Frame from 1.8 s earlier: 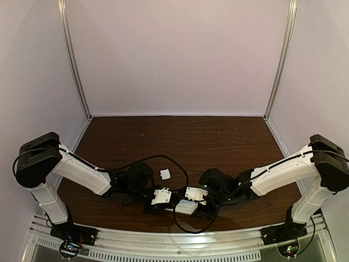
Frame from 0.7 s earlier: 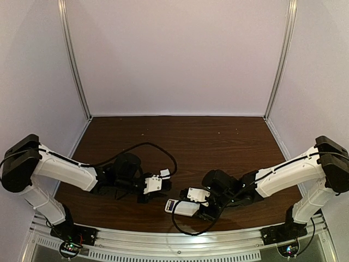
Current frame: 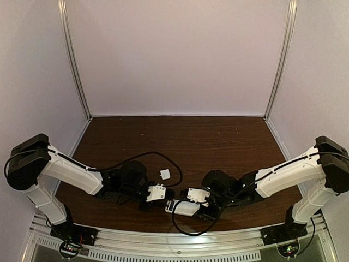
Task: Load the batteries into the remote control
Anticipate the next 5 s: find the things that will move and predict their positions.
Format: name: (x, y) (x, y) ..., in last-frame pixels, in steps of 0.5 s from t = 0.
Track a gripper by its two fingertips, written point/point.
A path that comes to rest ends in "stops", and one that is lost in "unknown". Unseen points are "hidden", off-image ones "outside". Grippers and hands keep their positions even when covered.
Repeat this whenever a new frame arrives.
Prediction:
left gripper: (168, 205)/(171, 198) (171, 205)/(173, 198) (172, 203)/(173, 194) (169, 189)/(165, 176) (165, 174)/(156, 157) (163, 170)/(153, 150) (165, 188)/(162, 172) (165, 200)/(164, 194) (169, 203)/(169, 199) (170, 204)/(171, 200) (171, 204)/(172, 200)

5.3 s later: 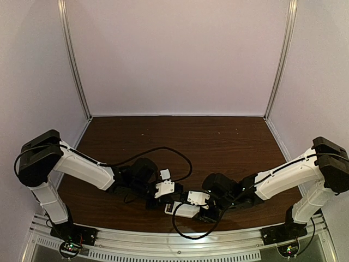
white battery cover: (165, 174) (165, 174) (165, 174) (165, 174) hidden hidden hidden hidden (177, 158) (181, 163) (180, 178)
left gripper: (171, 204)/(172, 200) (169, 190)/(170, 178) (166, 164)/(163, 160) (165, 171)/(169, 166) (165, 180)/(174, 174) (166, 181)/(172, 176) (167, 179)/(171, 176) (169, 173)/(172, 169) (176, 162)/(177, 160) (176, 168)/(176, 165) (172, 182)/(173, 180)
right gripper: (193, 218)/(196, 204) (193, 218)/(196, 204) (192, 218)/(196, 203) (193, 211)/(199, 194) (200, 183)/(213, 166) (202, 181)/(215, 163) (205, 178)/(219, 160) (206, 176)/(221, 158) (203, 175)/(218, 155) (196, 178)/(204, 154) (194, 188)/(195, 167)

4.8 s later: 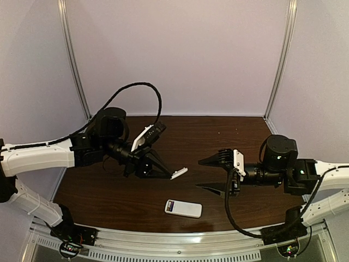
white battery cover: (179, 173) (182, 185) (182, 188) (178, 188) (178, 189) (177, 191) (177, 190) (162, 171) (149, 163) (143, 163) (148, 169)
left gripper: (171, 178)/(172, 175) (174, 189)/(175, 187) (174, 190)/(176, 186) (173, 183)/(178, 171) (169, 185)/(170, 171) (174, 192)/(174, 188) (176, 192)/(176, 189) (161, 174)/(160, 171) (148, 165)/(147, 162) (142, 164)/(141, 161) (147, 170)/(146, 167)
right gripper: (196, 185)/(198, 162) (190, 192)/(190, 174) (187, 194)/(187, 181) (183, 192)/(184, 188) (184, 192)/(184, 189) (182, 194)/(183, 190) (183, 195)/(185, 180) (185, 196)/(190, 174) (185, 208)/(189, 187) (183, 217)/(187, 200) (181, 213)/(185, 199)

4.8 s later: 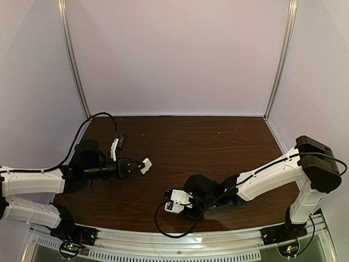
white remote control: (183, 208) (181, 201) (180, 196) stops
white battery cover: (146, 166) (153, 176) (162, 184) (169, 185) (169, 187) stops
left gripper: (144, 166)/(143, 164) (152, 177)/(152, 175) (161, 183)/(160, 181) (167, 183)/(167, 180) (168, 184)/(168, 181) (168, 185)/(167, 182) (168, 186)/(167, 183) stops
right gripper: (182, 216)/(185, 201) (180, 207)/(186, 195) (178, 202)/(186, 191) stops

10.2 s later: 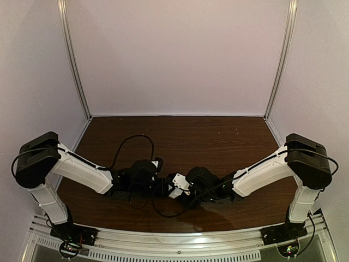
left gripper: (172, 188)/(171, 186) (167, 189)/(166, 186) (166, 190)/(166, 187) (165, 191)/(165, 187) (167, 192)/(167, 188) (168, 192)/(168, 189) (169, 193)/(169, 190) (169, 192)/(169, 189) (170, 190)/(170, 187) stops

